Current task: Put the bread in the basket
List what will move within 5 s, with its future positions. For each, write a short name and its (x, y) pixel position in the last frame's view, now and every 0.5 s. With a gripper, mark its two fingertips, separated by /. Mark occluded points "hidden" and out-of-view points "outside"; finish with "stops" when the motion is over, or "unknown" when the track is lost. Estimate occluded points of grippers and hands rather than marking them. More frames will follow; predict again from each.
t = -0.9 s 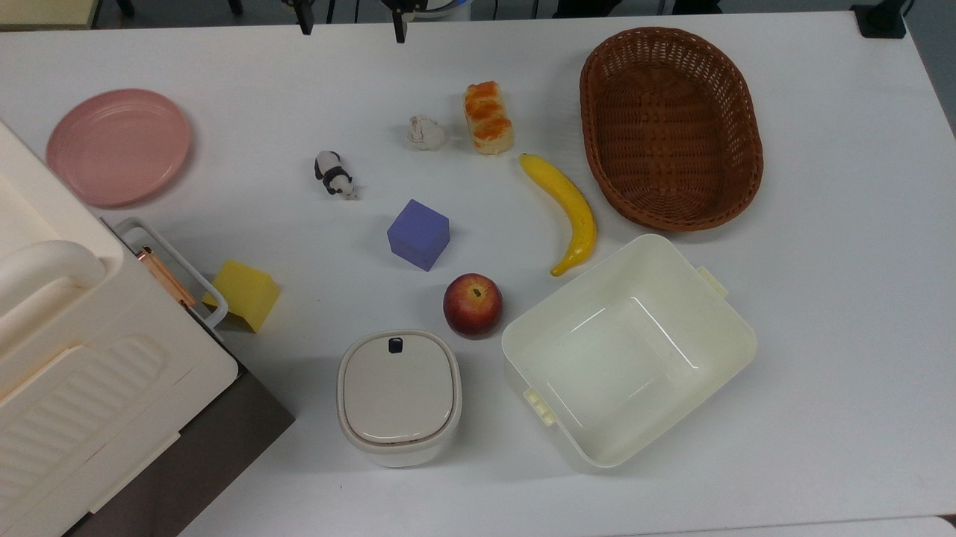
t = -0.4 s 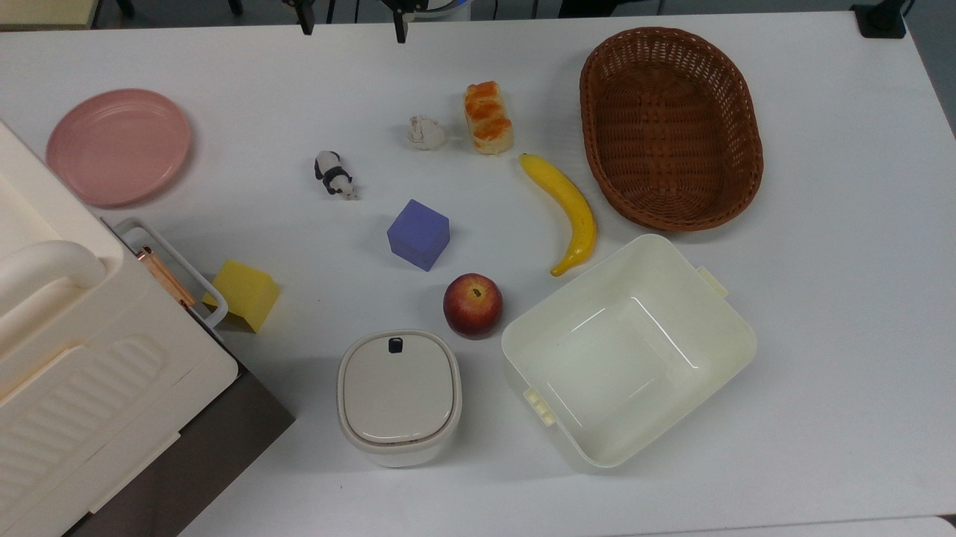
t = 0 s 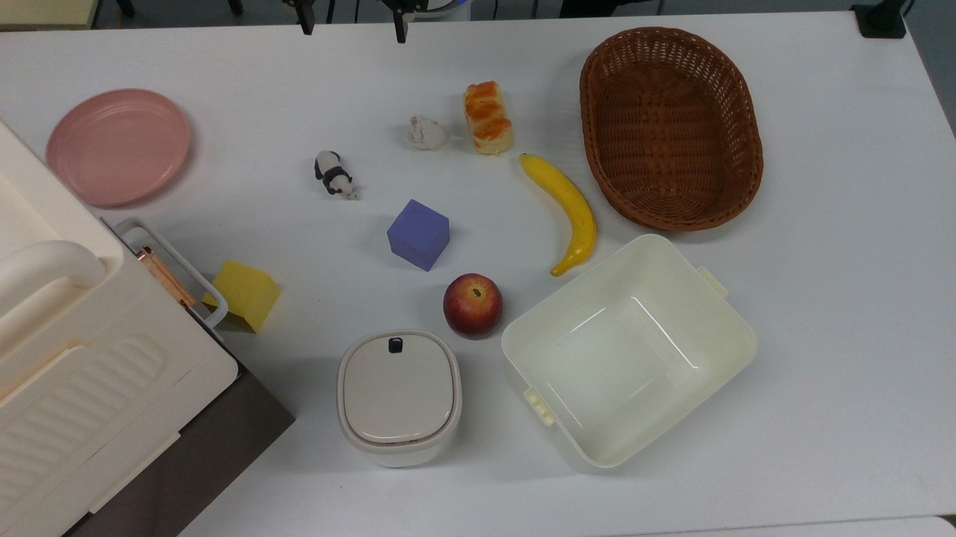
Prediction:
gripper: (312, 29)/(397, 37) (347, 37)/(428, 42) (414, 20)/(487, 18) (430, 24)/(498, 17) (437, 46)/(503, 39) (455, 68)/(517, 61) (471, 97)/(531, 88) (481, 110)/(538, 101) (477, 113)/(534, 104) (471, 119)/(526, 110) (457, 123)/(513, 116)

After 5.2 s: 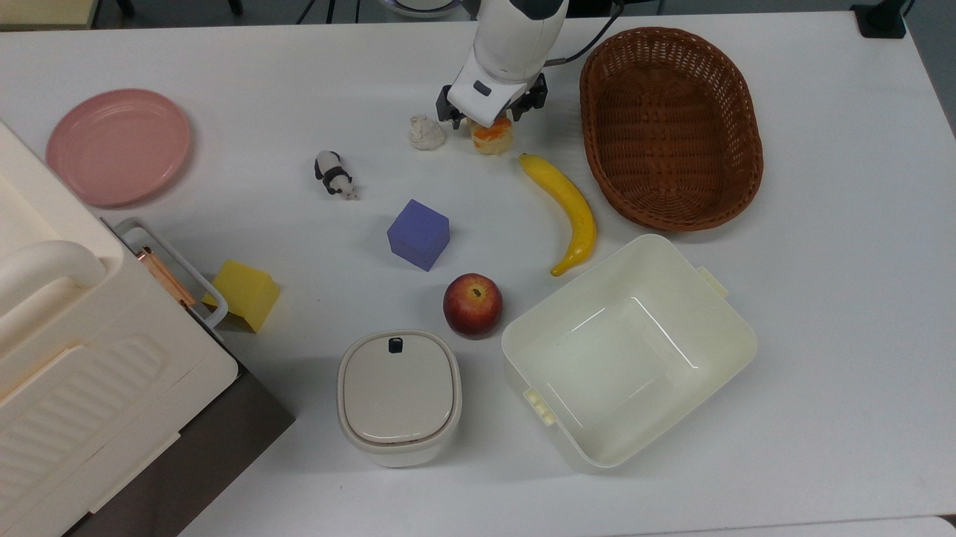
golden bread roll: (488, 118) (487, 121) (488, 133) (511, 108) (576, 92) (632, 88) (630, 117) (623, 143) stops
gripper: (458, 123)/(514, 116) (468, 127)/(501, 122) (484, 134)/(492, 133) (497, 111)/(505, 110) (583, 93)/(590, 92) (627, 93)/(637, 92) (609, 90)/(668, 81) (586, 96)/(651, 90) (440, 37)/(518, 45) (363, 19)/(443, 34) (336, 17)/(416, 31)

